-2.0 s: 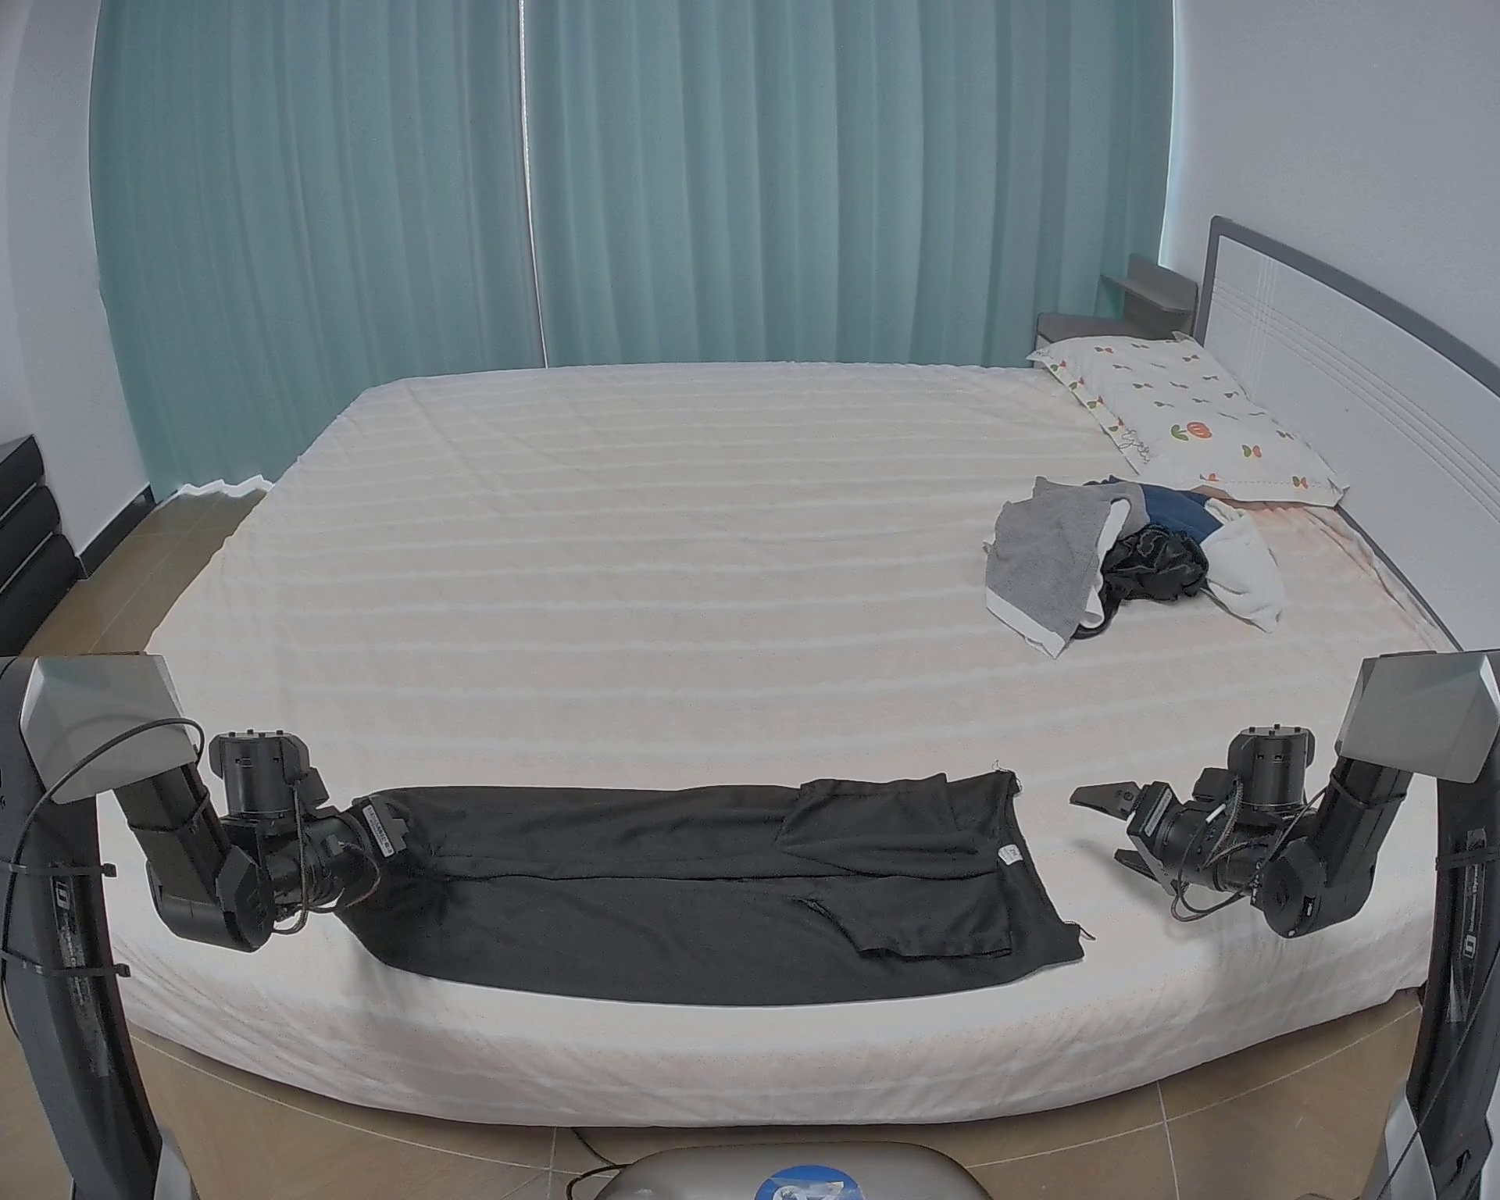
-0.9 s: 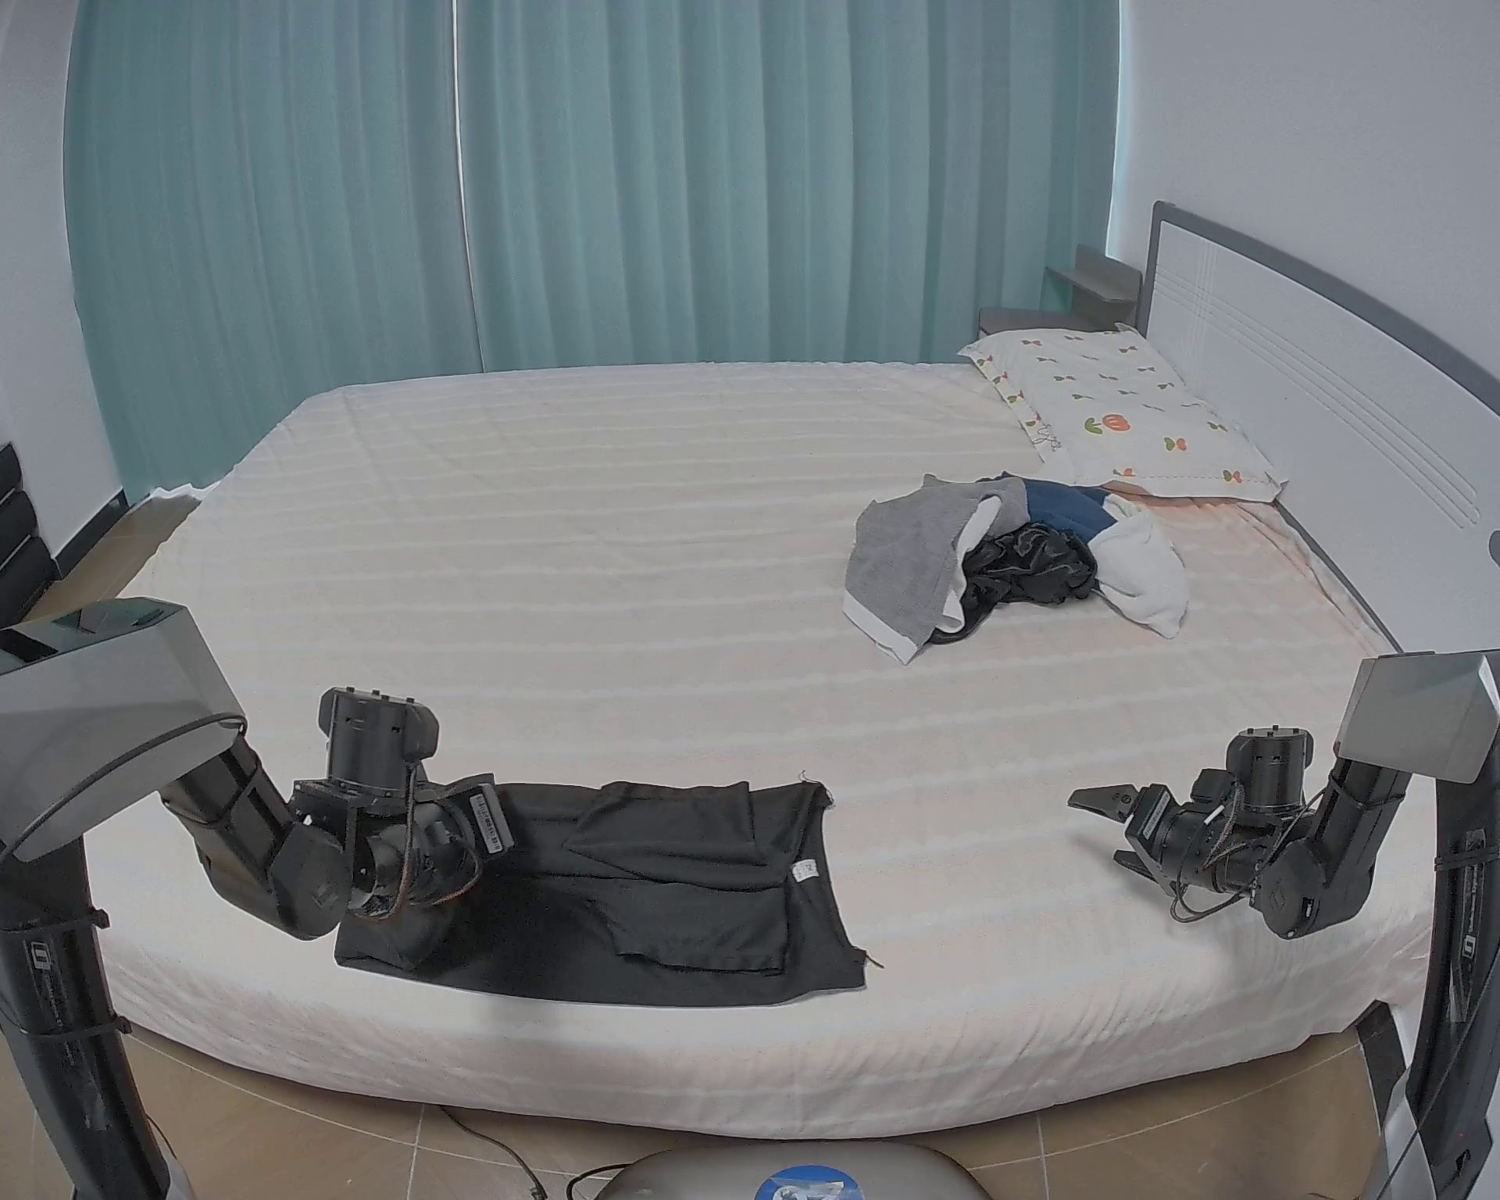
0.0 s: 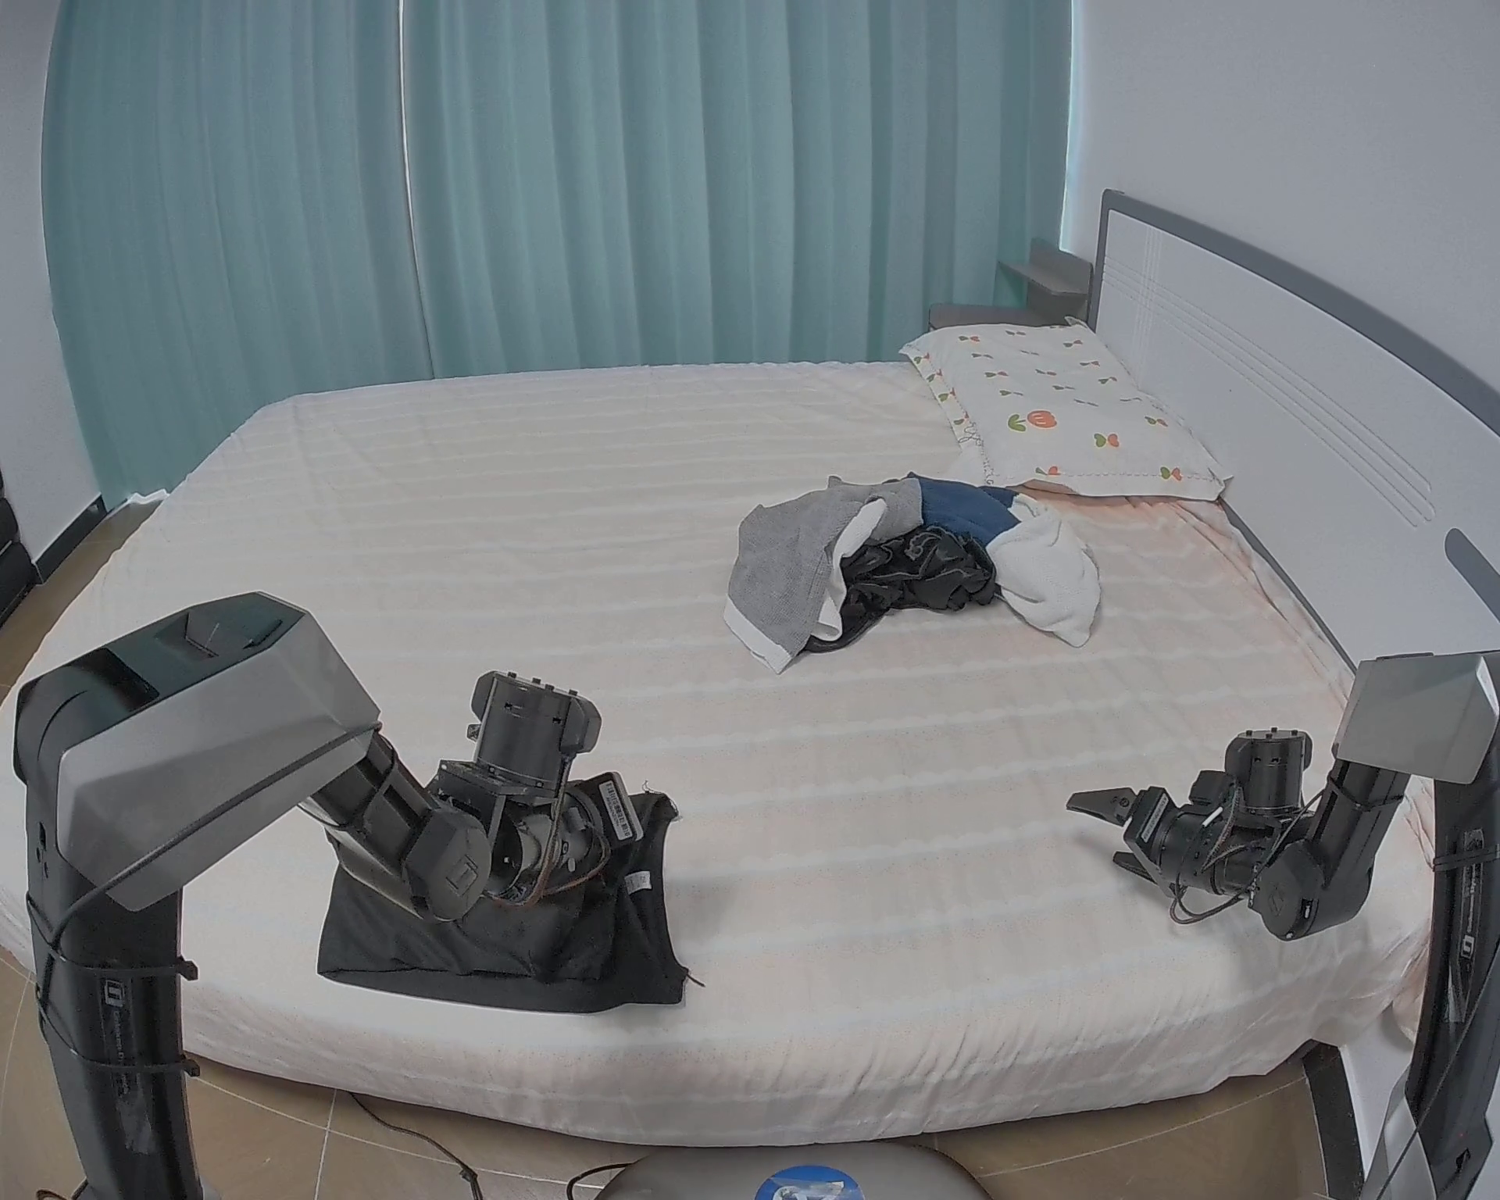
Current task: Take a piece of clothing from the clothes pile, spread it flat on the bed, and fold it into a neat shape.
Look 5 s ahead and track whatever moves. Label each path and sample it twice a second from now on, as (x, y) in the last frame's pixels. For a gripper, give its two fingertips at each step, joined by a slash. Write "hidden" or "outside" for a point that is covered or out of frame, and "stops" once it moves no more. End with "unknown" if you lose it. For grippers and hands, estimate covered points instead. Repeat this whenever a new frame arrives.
black trousers: (511, 909) (511, 912) (514, 902) (518, 867) (537, 867) (630, 871) (738, 873) (808, 883) (825, 889) (825, 901) (824, 922)
robot's left gripper: (593, 817)/(602, 814) (564, 840)/(658, 793) (512, 856)/(591, 787) (439, 852)/(492, 771) (399, 842)/(436, 753) (390, 842)/(424, 752) (393, 835)/(426, 745) (401, 843)/(435, 754) stops
robot's right gripper: (1075, 795)/(1120, 849) (1075, 796)/(1120, 850) (1075, 796)/(1120, 850) (1074, 800)/(1119, 852) (1075, 796)/(1121, 849) (994, 801)/(1061, 848) (913, 827)/(996, 866) (904, 837)/(992, 872) (913, 865)/(1009, 888) (969, 871)/(1066, 889) (977, 859)/(1073, 879)

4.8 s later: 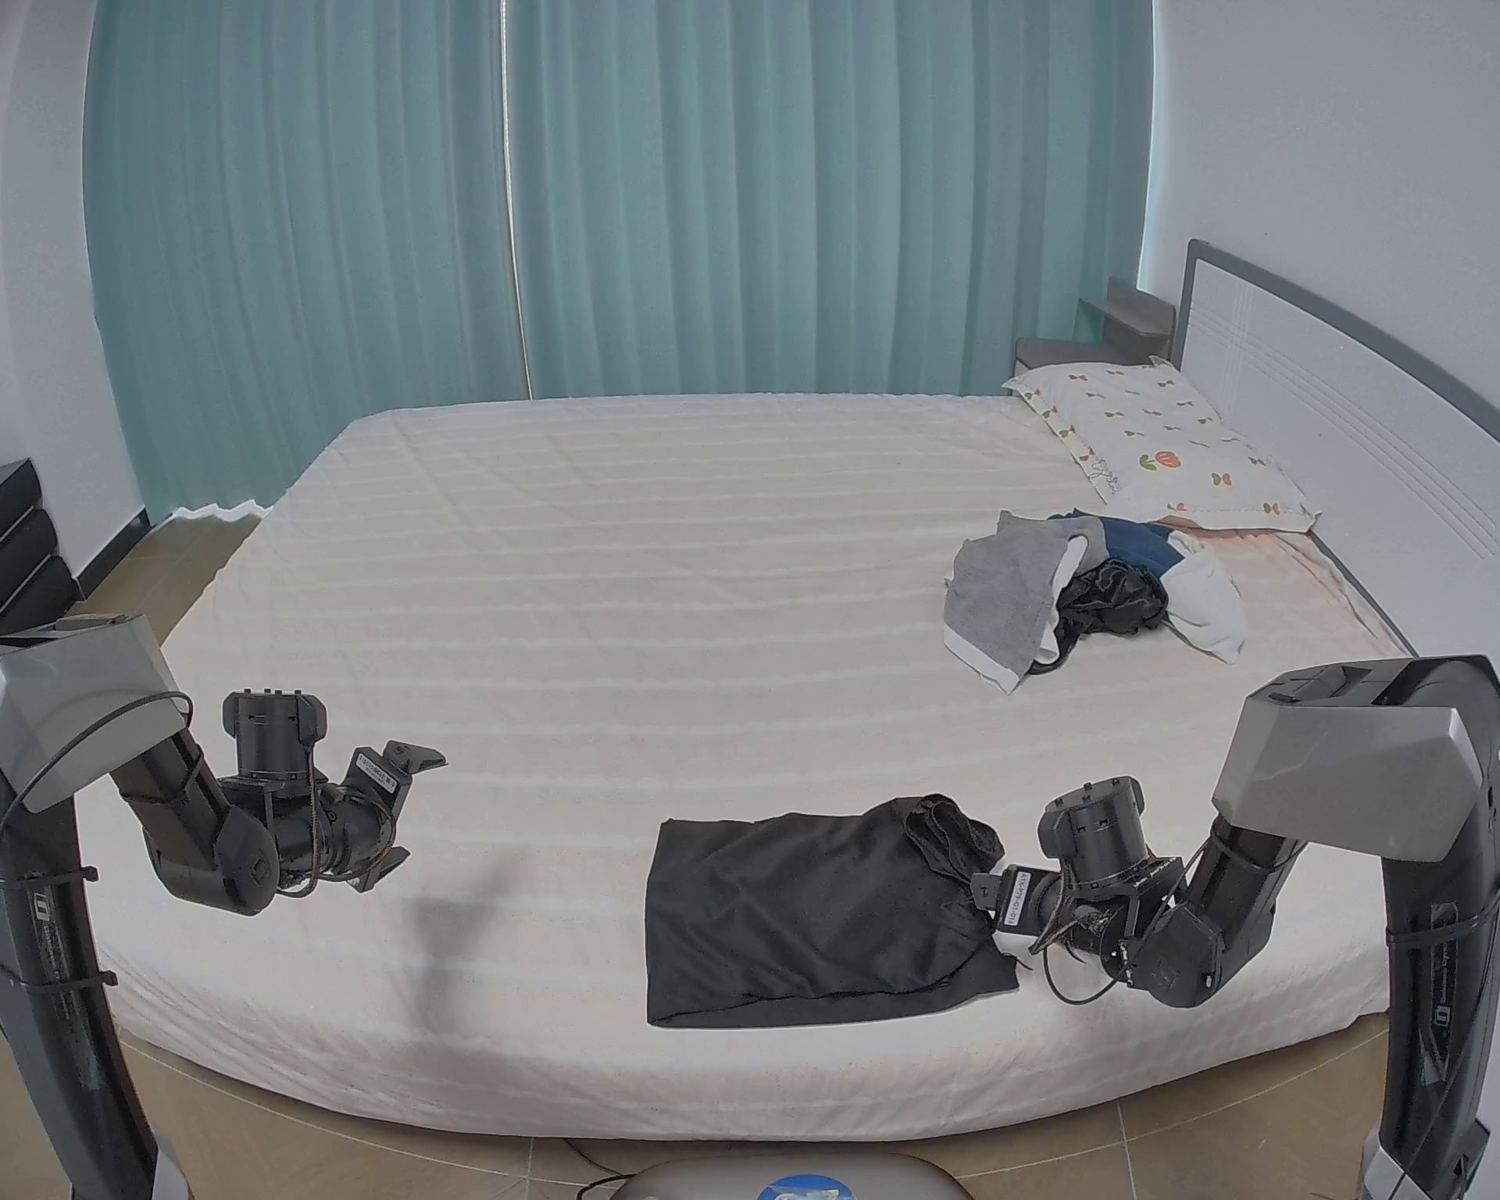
black trousers: (825, 916) (823, 930) (822, 939) (821, 952) (823, 968) stops
robot's right gripper: (982, 871)/(1079, 887) (966, 847)/(1058, 872) (955, 838)/(1044, 867) (945, 855)/(1034, 881) (927, 859)/(1020, 880) (912, 853)/(1006, 865) (912, 858)/(1008, 860) (961, 853)/(1055, 854) (959, 832)/(1050, 848) (937, 870)/(1031, 874) (971, 871)/(1067, 876)

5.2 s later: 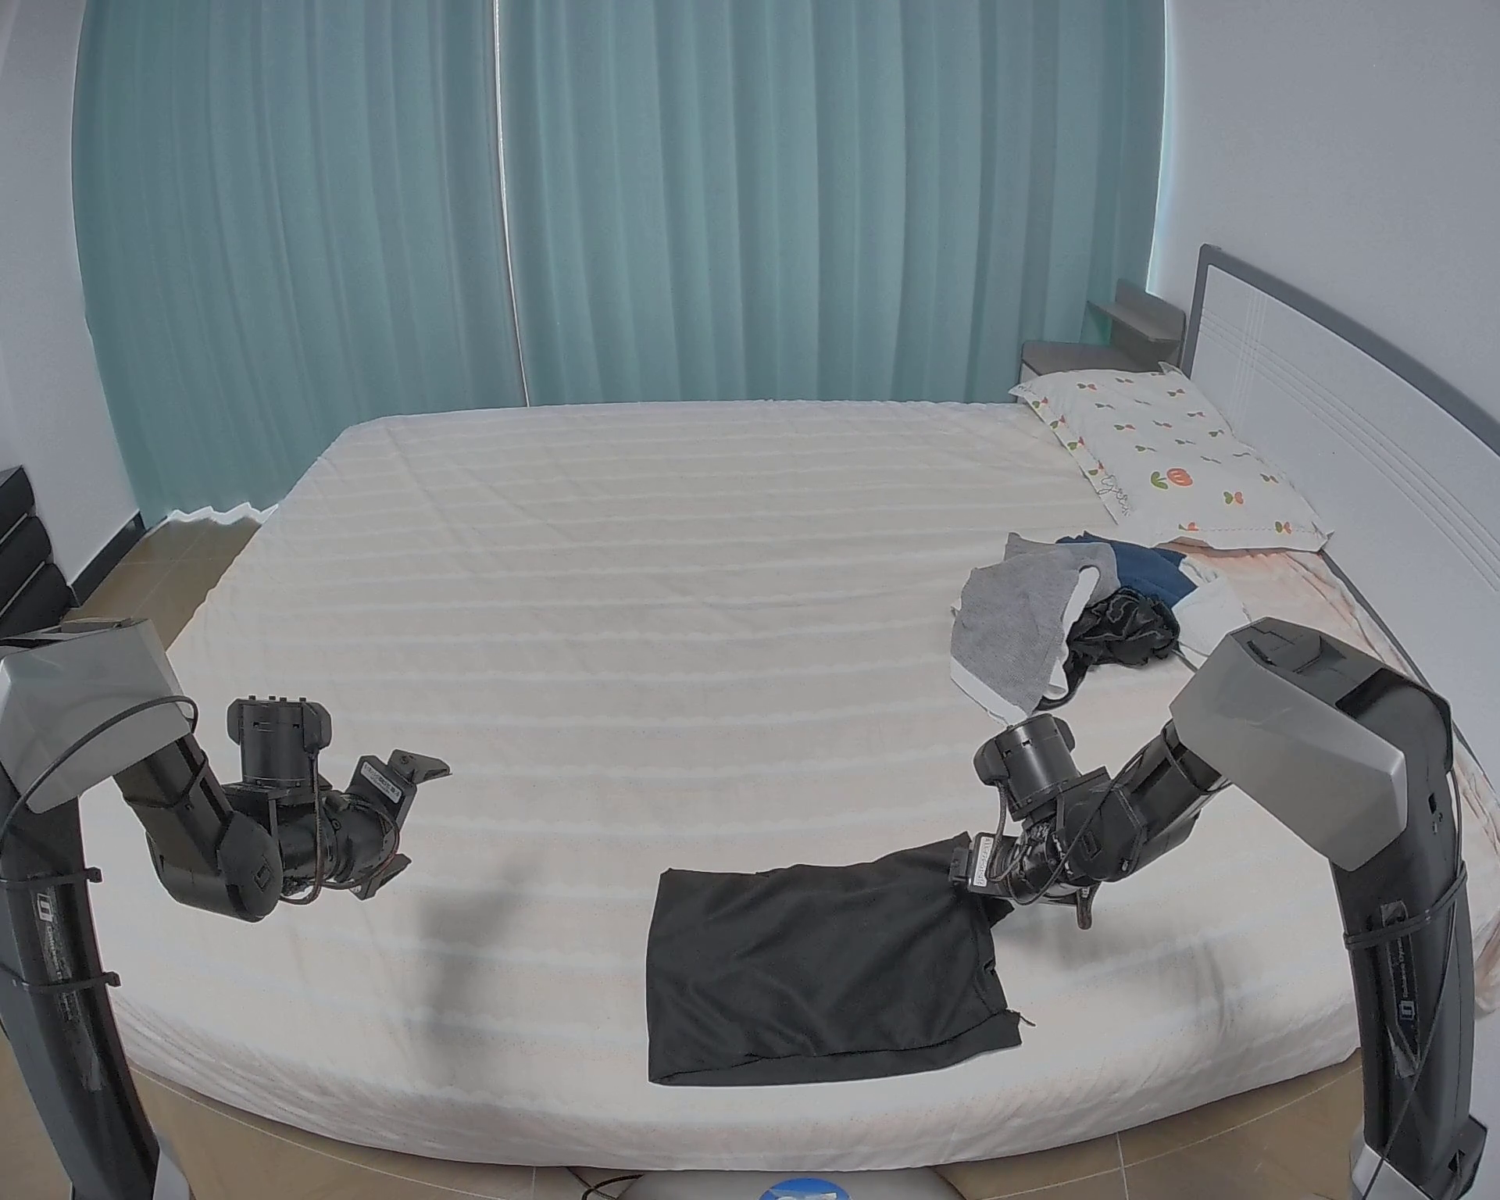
black trousers: (830, 966) (828, 935) (826, 908) (826, 900) (831, 900) (837, 902) (837, 902) (839, 925) stops
robot's right gripper: (962, 866)/(1058, 880) (956, 895)/(1053, 904) (944, 901)/(1041, 910) (964, 900)/(992, 903) (1002, 909)/(1007, 909) (1017, 928)/(1022, 927) (956, 883)/(1052, 892) (944, 805)/(1027, 840) (929, 781)/(1008, 820) (946, 805)/(974, 819) (968, 789)/(972, 791)

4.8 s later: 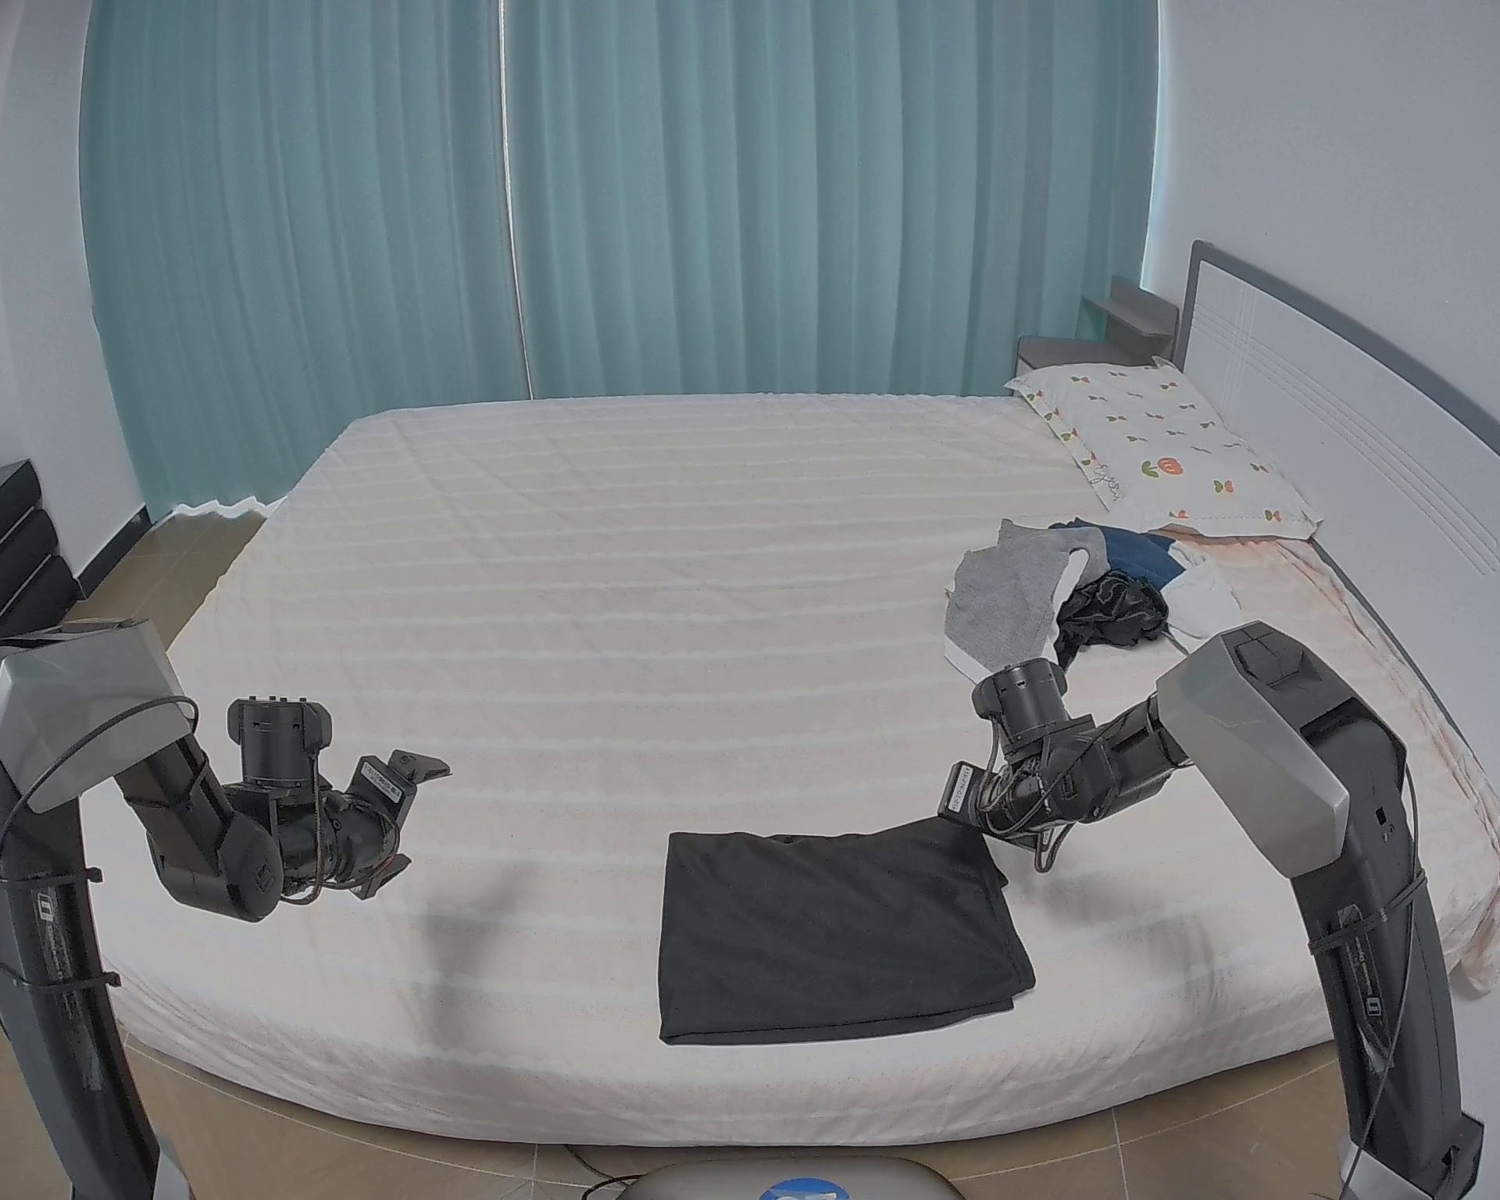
black trousers: (839, 933) (839, 933) (839, 932) (840, 932) (841, 931) (843, 928) (844, 927) (844, 928) (840, 897) (836, 858) (834, 846)
robot's right gripper: (966, 811)/(970, 813) (955, 748)/(959, 750) (925, 757)/(1002, 789) (940, 788)/(976, 802) (968, 786)/(973, 787) (985, 787)/(989, 789) (1001, 786)/(1005, 788) (971, 778)/(1038, 807) (972, 836)/(1050, 851) (975, 865)/(1052, 860) (944, 885)/(1025, 872)

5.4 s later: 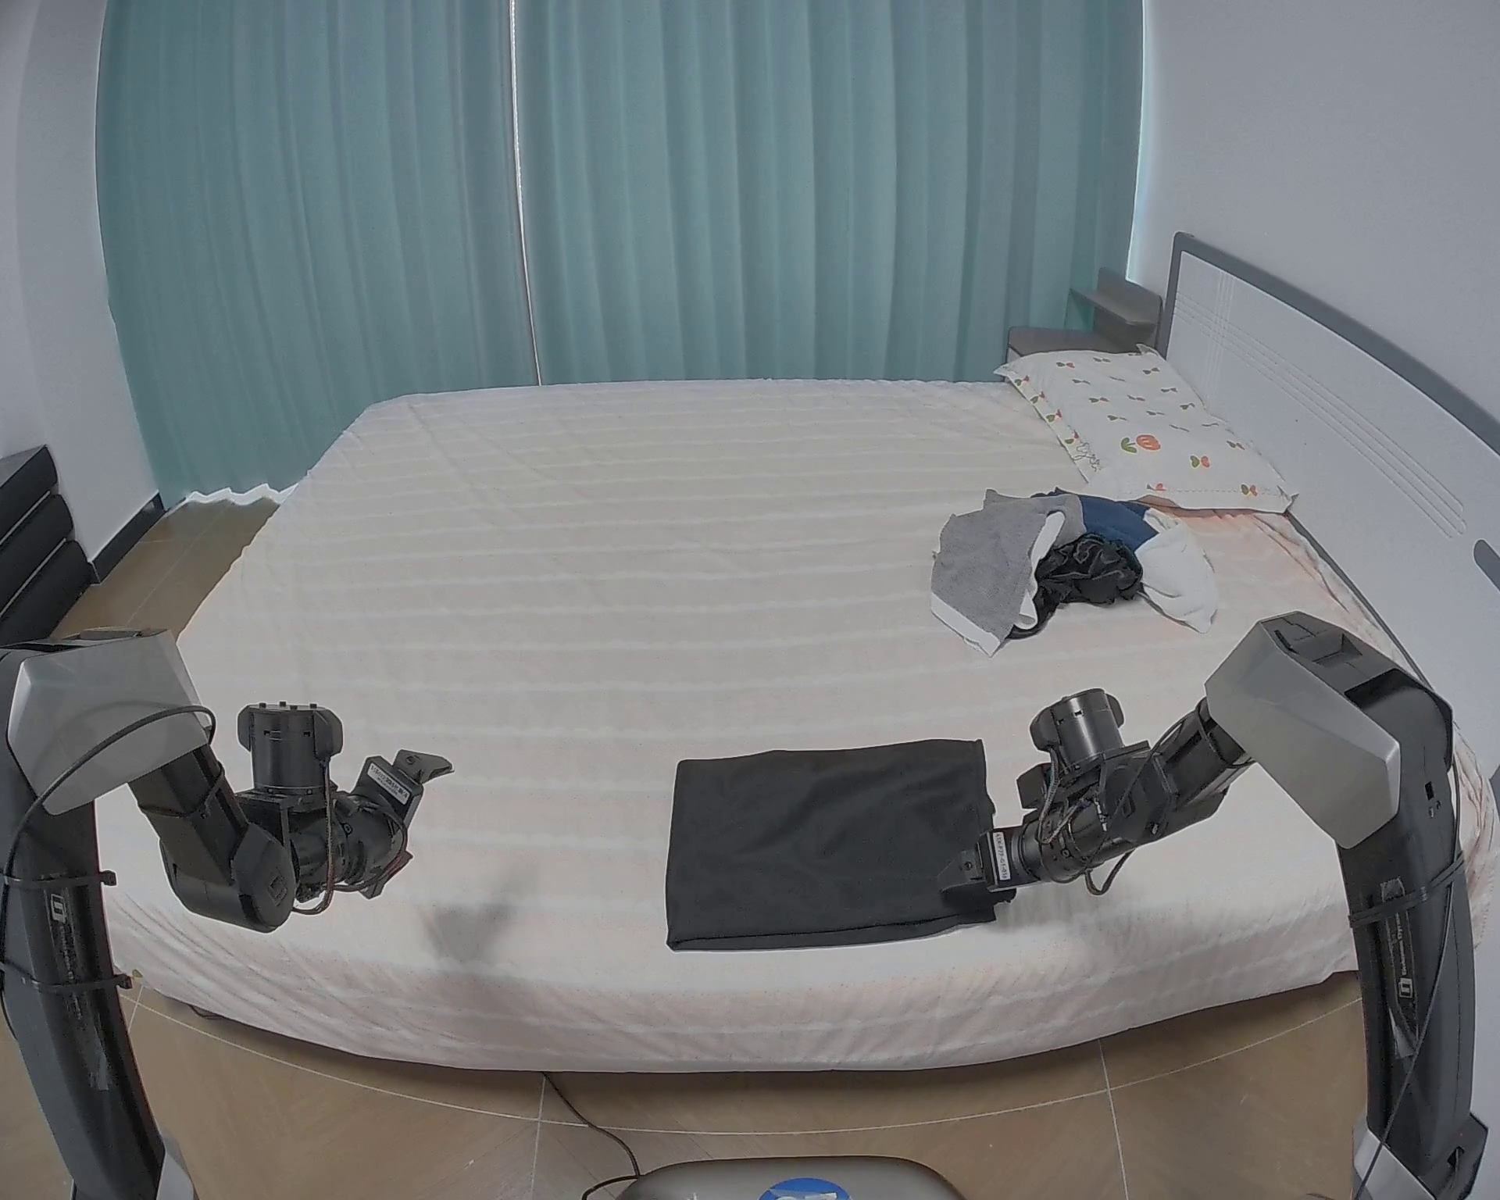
black trousers: (834, 846) (834, 846) (834, 846) (834, 846) (834, 846) (834, 846) (825, 858) (809, 879) (794, 899) (751, 913) (727, 917)
robot's left gripper: (408, 850)/(446, 766) (408, 850)/(446, 765) (408, 850)/(447, 765) (408, 848)/(447, 763) (408, 848)/(446, 763) (408, 849)/(446, 764) (418, 849)/(457, 764) (444, 852)/(487, 768) (474, 859)/(524, 778) (491, 864)/(567, 811) (514, 882)/(599, 848)
robot's right gripper: (945, 873)/(1028, 862) (926, 860)/(1013, 863) (937, 868)/(1027, 865) (977, 880)/(1002, 879) (1003, 883)/(1008, 883) (994, 814)/(1025, 819) (984, 734)/(1060, 775) (1014, 750)/(1069, 815) (1013, 787)/(1068, 850) (1010, 807)/(1068, 866) (1001, 814)/(1060, 867)

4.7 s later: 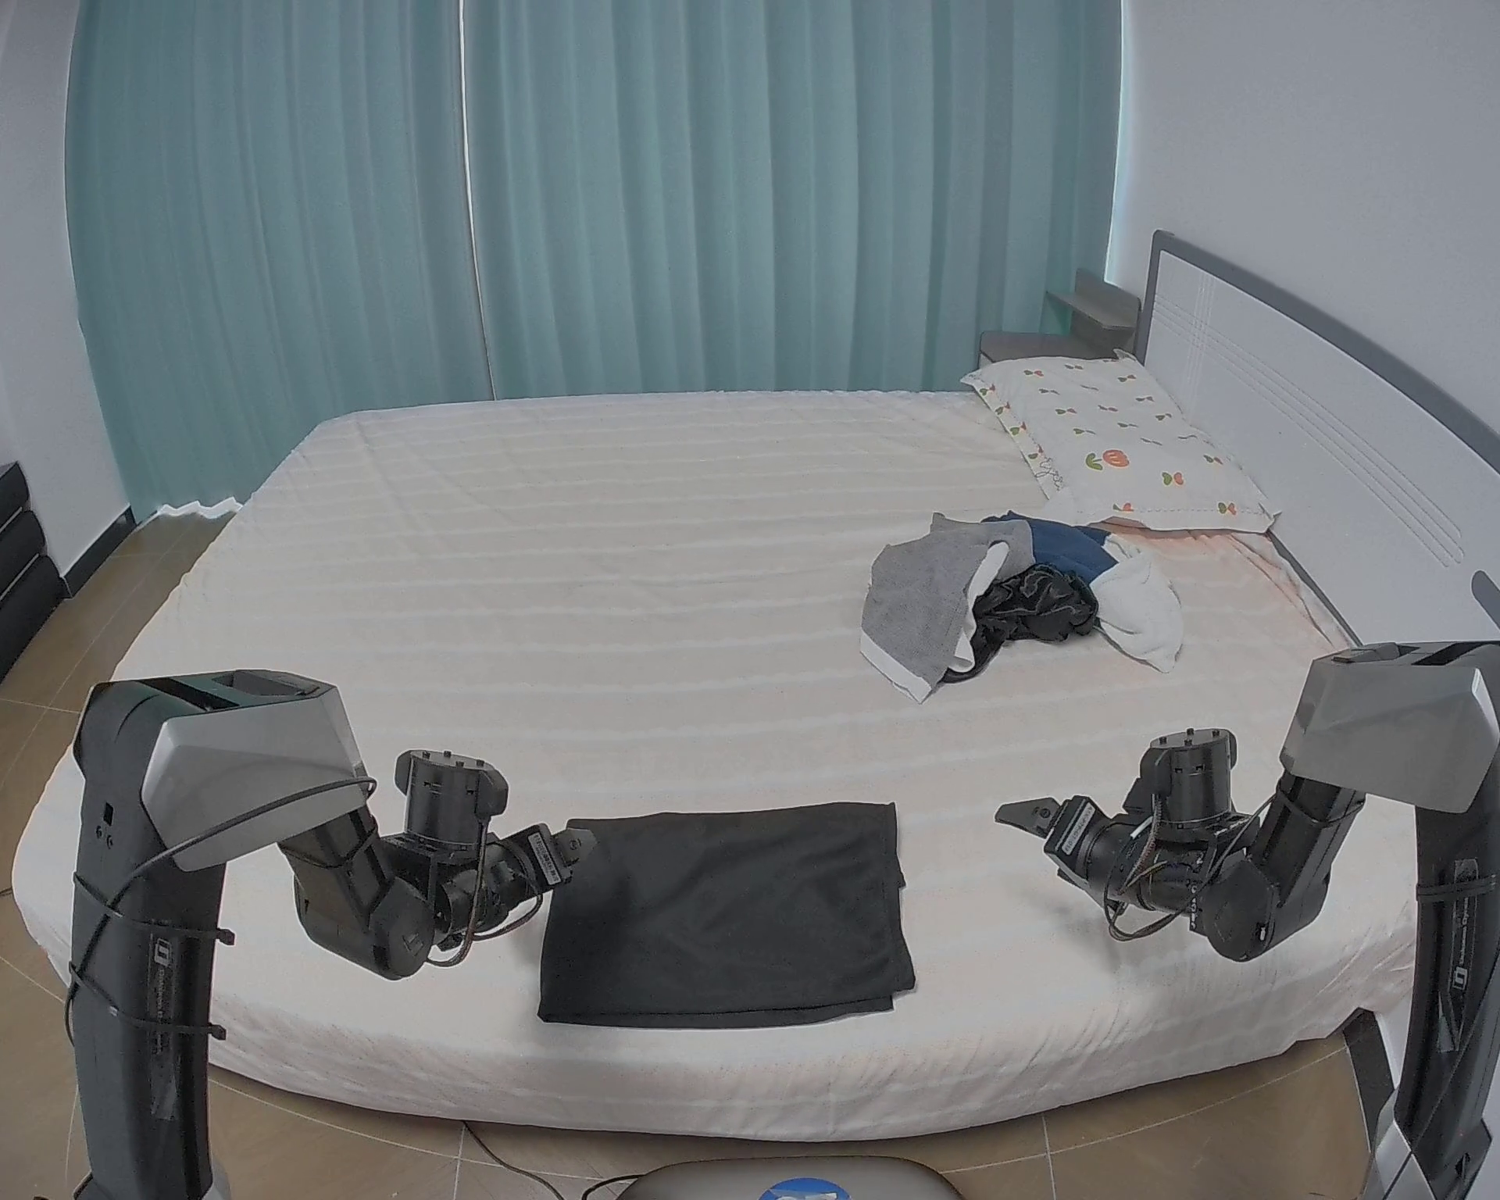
robot's left gripper: (501, 872)/(585, 836) (529, 879)/(614, 846) (540, 855)/(622, 819) (537, 818)/(611, 775) (548, 841)/(620, 793) (552, 839)/(623, 790) (530, 798)/(591, 738) (502, 795)/(563, 729) (495, 789)/(556, 721) (492, 792)/(554, 723) (497, 805)/(559, 739)
robot's right gripper: (1006, 806)/(1065, 862) (997, 821)/(1056, 874) (994, 822)/(1053, 874) (991, 828)/(1050, 880) (987, 833)/(1047, 884) (987, 833)/(1046, 885) (1006, 840)/(1075, 879) (1014, 896)/(1090, 906) (1013, 912)/(1092, 919) (1012, 907)/(1092, 914) (1010, 900)/(1090, 907)

